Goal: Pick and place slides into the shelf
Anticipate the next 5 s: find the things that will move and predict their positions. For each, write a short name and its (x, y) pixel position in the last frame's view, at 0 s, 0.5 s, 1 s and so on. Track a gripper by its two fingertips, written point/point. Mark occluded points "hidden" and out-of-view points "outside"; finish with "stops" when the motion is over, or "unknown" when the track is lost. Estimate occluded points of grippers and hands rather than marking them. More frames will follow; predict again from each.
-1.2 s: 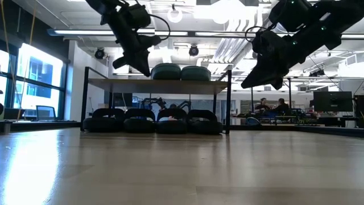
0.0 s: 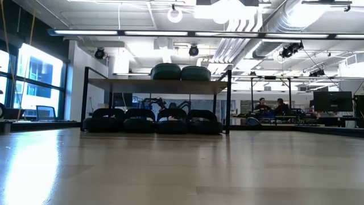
robot's left gripper: outside outside outside outside outside outside outside outside outside (93, 21)/(93, 21) (95, 60)/(95, 60)
robot's right gripper: outside outside outside outside outside outside outside outside outside (287, 14)/(287, 14) (279, 58)/(279, 58)

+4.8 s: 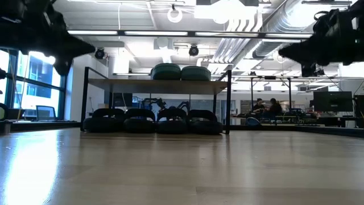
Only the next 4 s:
robot's left gripper: (95, 48)/(95, 48) (94, 60)/(94, 60) stops
robot's right gripper: (279, 47)/(279, 47) (278, 58)/(278, 58) stops

